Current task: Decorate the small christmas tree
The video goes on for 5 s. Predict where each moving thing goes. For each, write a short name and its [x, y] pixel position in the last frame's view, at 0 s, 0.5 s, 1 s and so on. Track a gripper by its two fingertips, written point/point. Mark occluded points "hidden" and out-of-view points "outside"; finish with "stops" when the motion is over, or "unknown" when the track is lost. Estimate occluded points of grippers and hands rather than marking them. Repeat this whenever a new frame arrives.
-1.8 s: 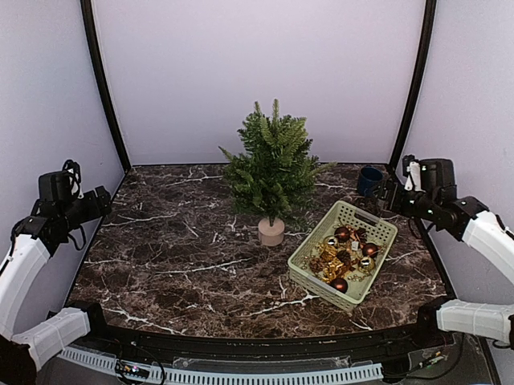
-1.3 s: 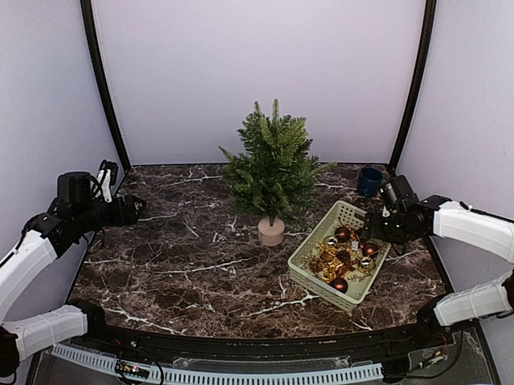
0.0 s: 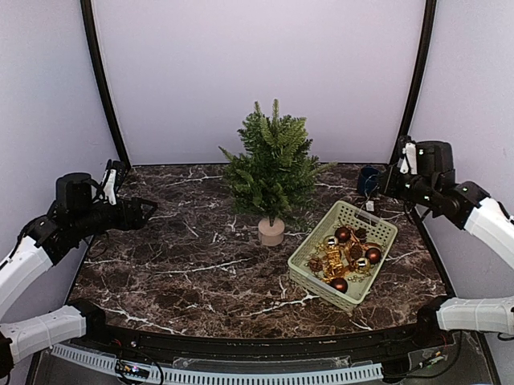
thin wire string lights with battery box: [369, 204] [363, 176] [332, 175] [309, 184] [297, 189] [293, 192] [275, 196] [267, 210] [261, 208] [259, 199] [267, 213]
robot's left gripper: [137, 204]/[157, 205] [204, 177]/[222, 187] [267, 155]/[285, 165] [288, 160]/[304, 168] [275, 158]/[287, 165] [292, 172]/[294, 174] [235, 143]/[235, 143] [216, 145]/[216, 145] [214, 142]/[214, 143] [180, 129]/[181, 129] [204, 148]/[205, 149]
robot's right gripper: [378, 178]/[378, 178] [374, 138]/[374, 138] [344, 138]/[344, 138] [302, 159]/[302, 159] [300, 157]/[300, 157] [295, 162]/[295, 162] [304, 168]/[305, 164] [302, 198]/[308, 190] [320, 204]/[330, 196] [327, 218]/[347, 213] [350, 158]/[354, 150]

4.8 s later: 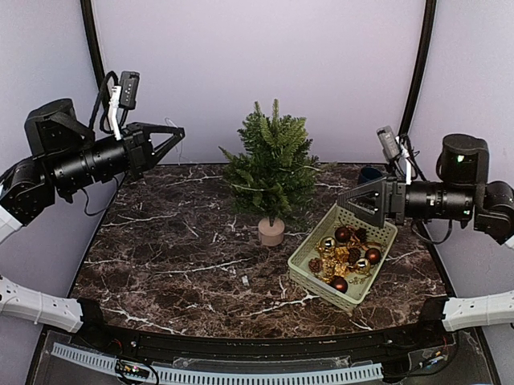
thin wire string lights with battery box: [259, 196] [267, 220] [267, 226] [262, 225] [267, 219] [283, 207] [296, 199] [298, 197] [303, 195] [309, 191] [316, 187]
robot's left gripper: [182, 132]/[183, 132] [223, 158]/[223, 159] [238, 162]/[238, 162] [242, 164]/[243, 165] [243, 159]/[243, 161] [207, 194]/[220, 219] [219, 261]/[236, 283] [241, 266]/[254, 280] [243, 259]/[243, 259] [214, 222]/[215, 223] [220, 216]/[221, 216]
robot's right gripper: [339, 201]/[350, 193] [306, 146]/[317, 138] [264, 196]/[270, 185] [242, 203]/[246, 195] [238, 196]/[238, 196] [298, 129]/[298, 129] [302, 137]/[302, 137] [306, 132]/[306, 132] [336, 119]/[336, 119] [367, 129]/[367, 129] [378, 145]/[378, 145]

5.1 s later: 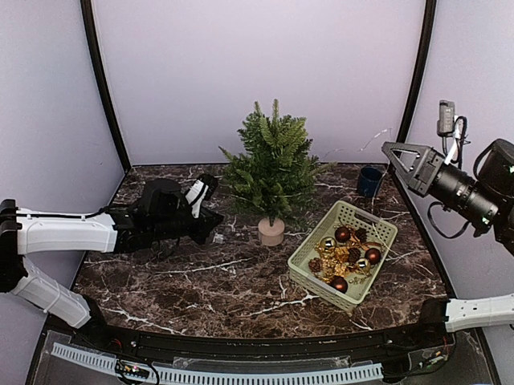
thin wire string lights with battery box: [316, 187] [316, 191] [315, 196] [314, 201] [315, 203] [320, 196] [324, 191] [328, 186] [326, 185] [331, 182] [334, 181]
robot's left gripper: [221, 217]/[222, 217] [226, 219]/[227, 220] [223, 212]/[224, 212] [220, 217]/[221, 217] [228, 217]/[229, 217] [238, 211]/[238, 212] [231, 209]/[241, 217] [214, 207]/[228, 216] [230, 207]/[238, 209] [234, 208]/[234, 209] [228, 205]/[228, 205]
robot's right gripper: [382, 146]/[382, 146] [380, 168]/[380, 168] [383, 168]/[383, 168] [376, 173]/[376, 173] [372, 177]/[372, 177] [386, 169]/[386, 169] [394, 159]/[394, 159] [397, 155]/[397, 155] [394, 154]/[394, 154] [405, 148]/[405, 148] [411, 149]/[411, 149]

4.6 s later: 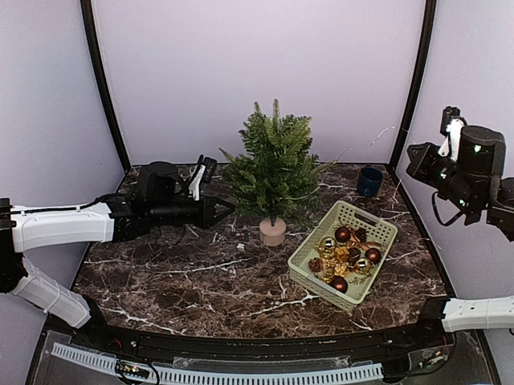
small green christmas tree: [274, 173] [272, 175] [269, 175] [263, 175] [247, 173] [243, 172] [243, 172] [243, 172] [242, 172] [238, 174] [231, 174]
thin wire string lights with battery box: [333, 181] [335, 181] [335, 181] [336, 177] [312, 185] [291, 190] [285, 194] [286, 194] [286, 194] [290, 192] [297, 184]
robot's left gripper: [233, 208]/[234, 208] [225, 204]/[226, 204] [217, 207]/[218, 207] [209, 204]/[210, 204] [195, 197]/[196, 198] [189, 197]/[193, 198] [174, 187]/[191, 190] [204, 215]/[221, 218] [210, 213]/[221, 214] [205, 208]/[206, 208] [191, 206]/[192, 206]
robot's right gripper: [408, 148]/[408, 148] [415, 148]/[415, 148] [430, 150]/[430, 150] [438, 138]/[438, 138] [410, 160]/[410, 160] [371, 189]/[371, 189] [362, 200]/[362, 200] [360, 200]/[360, 200] [359, 201]/[359, 201] [380, 182]/[380, 182] [400, 180]/[400, 180]

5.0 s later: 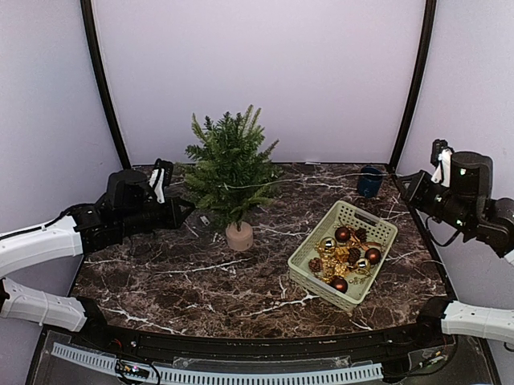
thin wire string lights with battery box: [297, 184] [290, 183] [275, 188] [262, 191] [256, 194] [252, 193] [252, 192] [251, 193] [244, 193] stops
robot's left gripper: [191, 206]/[192, 206] [185, 204]/[186, 204] [181, 201]/[182, 201] [183, 192]/[184, 192] [165, 177]/[181, 179] [171, 197]/[179, 196] [180, 199]/[183, 199] [179, 198]/[180, 198] [180, 180]/[180, 180] [169, 173]/[179, 171] [154, 180]/[171, 178]
robot's right gripper: [399, 180]/[399, 180] [404, 180]/[404, 180] [375, 199]/[375, 199] [352, 213]/[352, 213] [346, 212]/[346, 212] [343, 210]/[343, 210] [342, 212]/[342, 212] [338, 217]/[338, 217] [322, 225]/[322, 225] [305, 227]/[305, 227] [299, 228]/[299, 228]

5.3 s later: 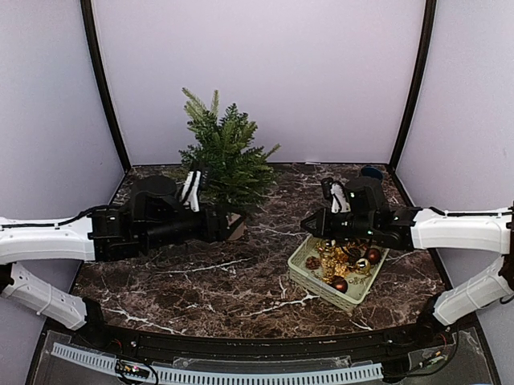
robot's left gripper: [225, 211]/[244, 212] [277, 209]/[299, 210] [290, 204]/[295, 203] [291, 203]/[292, 203] [290, 202]/[291, 202] [290, 202]/[291, 202] [288, 202]/[289, 202] [288, 203]/[288, 203] [286, 203]/[287, 202] stops
robot's right gripper: [301, 225]/[301, 225] [303, 225]/[303, 225] [304, 224]/[304, 224] [312, 239]/[328, 241] [312, 279]/[331, 278] [286, 292]/[304, 289] [273, 298]/[292, 294] [271, 306]/[288, 303] [274, 293]/[290, 291] [274, 310]/[291, 305] [277, 320]/[278, 320]

